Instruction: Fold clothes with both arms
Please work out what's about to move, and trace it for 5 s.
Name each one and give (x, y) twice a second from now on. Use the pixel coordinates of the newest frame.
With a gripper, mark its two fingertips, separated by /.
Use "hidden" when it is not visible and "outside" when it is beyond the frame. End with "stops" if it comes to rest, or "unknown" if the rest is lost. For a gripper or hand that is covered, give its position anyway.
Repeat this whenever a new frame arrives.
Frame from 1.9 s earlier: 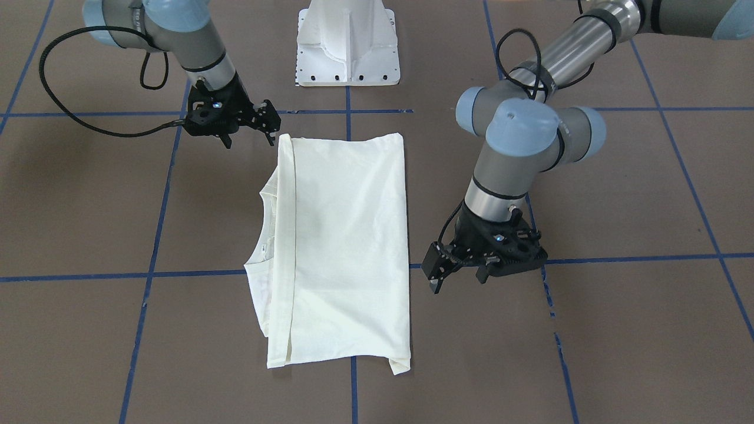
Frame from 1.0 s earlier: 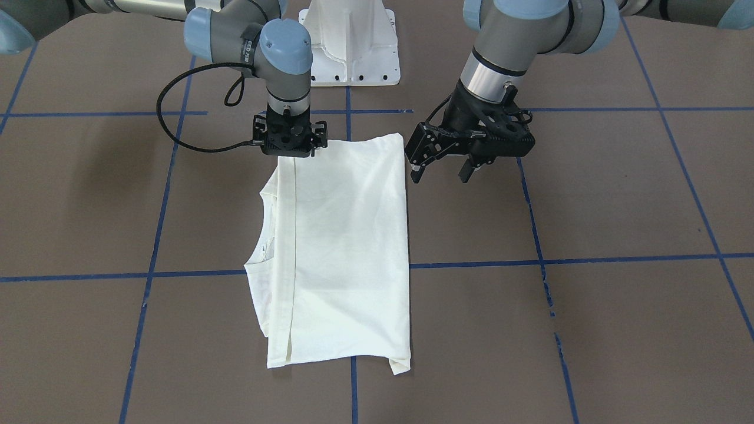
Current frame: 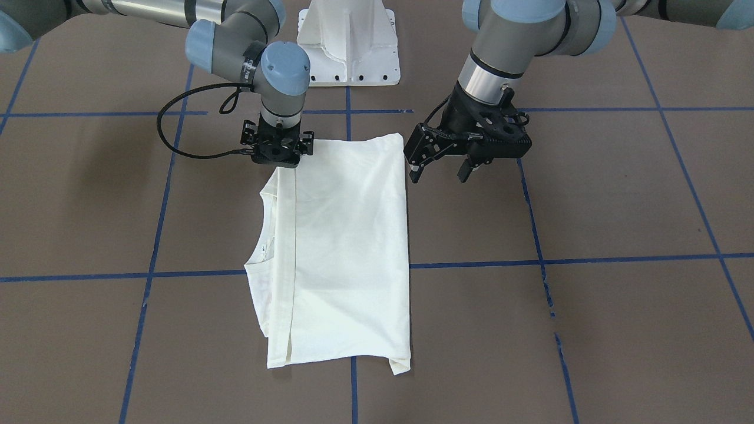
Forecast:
robot's left gripper: (459, 180)/(414, 180) (457, 180)/(413, 180) (453, 178)/(409, 178) (445, 174)/(402, 174) (443, 172)/(399, 171) (437, 166)/(396, 168) (400, 131)/(367, 141) (407, 127)/(377, 140) (409, 136)/(381, 149) (401, 143)/(380, 153) (389, 147)/(387, 148)
robot's right gripper: (295, 158)/(257, 152) (289, 159)/(250, 153) (277, 156)/(238, 149) (263, 159)/(224, 152) (243, 170)/(202, 164) (264, 168)/(220, 166) (279, 150)/(235, 150) stops

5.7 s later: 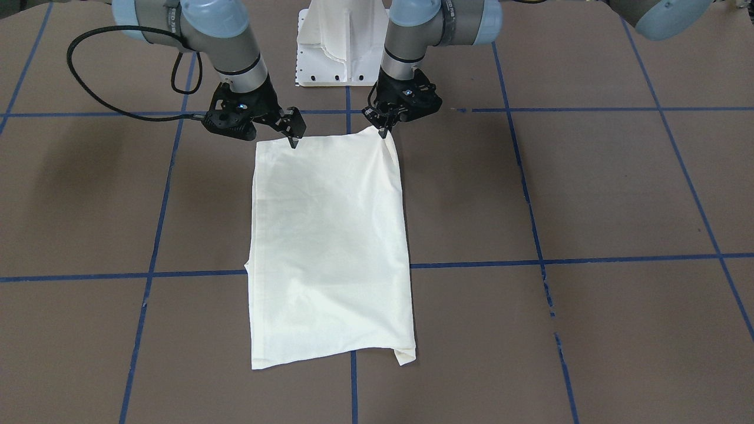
white T-shirt: (330, 247) (330, 246) (330, 246) (330, 246) (330, 246) (330, 246) (329, 245) (329, 244) (329, 235) (331, 220) (332, 204)
robot's left gripper: (385, 136)/(383, 137) (383, 134)/(381, 135) (383, 134)/(381, 135) (382, 134)/(380, 135) (382, 134)/(380, 135) (383, 135)/(381, 136) (383, 135)/(381, 136) (382, 135)/(380, 135) (383, 119)/(381, 120) (384, 89)/(382, 89) (381, 108)/(378, 108)
robot's right gripper: (294, 145)/(255, 136) (302, 145)/(270, 128) (302, 154)/(273, 136) (296, 152)/(267, 134) (293, 151)/(264, 133) (293, 149)/(270, 135) (290, 149)/(275, 140) (288, 145)/(287, 145) (291, 128)/(289, 127) (295, 97)/(294, 97) (283, 137)/(282, 136)

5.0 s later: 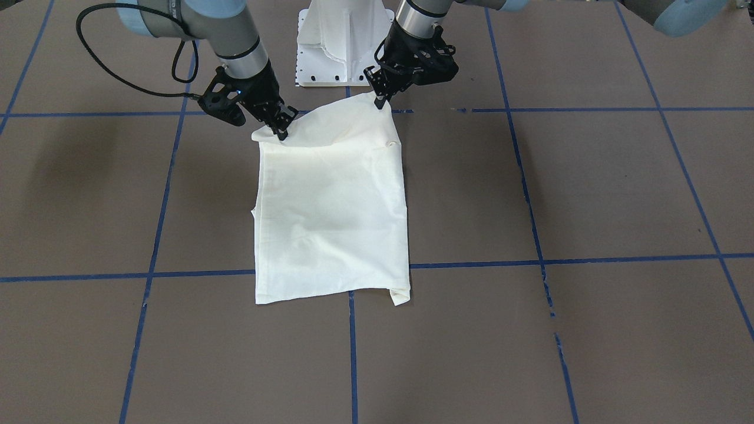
white T-shirt: (332, 204) (332, 229) (332, 242) (330, 246) (330, 246) (330, 244) (330, 243) (330, 242) (333, 240) stops
robot's left gripper: (381, 110)/(379, 110) (381, 196)/(379, 196) (394, 261)/(388, 263) (421, 271)/(384, 279) (402, 242)/(370, 247) (390, 191)/(359, 193) (384, 182)/(353, 185) (378, 194)/(348, 199) (382, 195)/(353, 202) (389, 193)/(361, 201) (388, 191)/(360, 198)
robot's right gripper: (283, 139)/(282, 138) (275, 218)/(274, 217) (282, 274)/(279, 272) (271, 295)/(242, 278) (240, 297)/(201, 279) (235, 297)/(195, 279) (234, 298)/(194, 279) (234, 297)/(193, 280) (232, 298)/(192, 281) (231, 299)/(191, 282) (225, 300)/(184, 284)

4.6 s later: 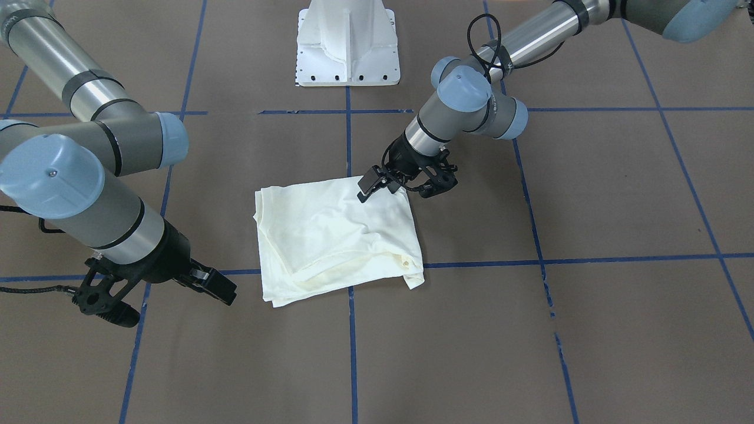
robot's left gripper: (389, 192)/(361, 200) (388, 190)/(360, 198) (401, 166)/(369, 171) (512, 177)/(471, 176) (729, 197)/(672, 189) outside outside outside outside outside outside
robot's right gripper: (231, 299)/(190, 282) (223, 300)/(182, 284) (182, 292)/(140, 279) (47, 252)/outside outside outside outside outside stops

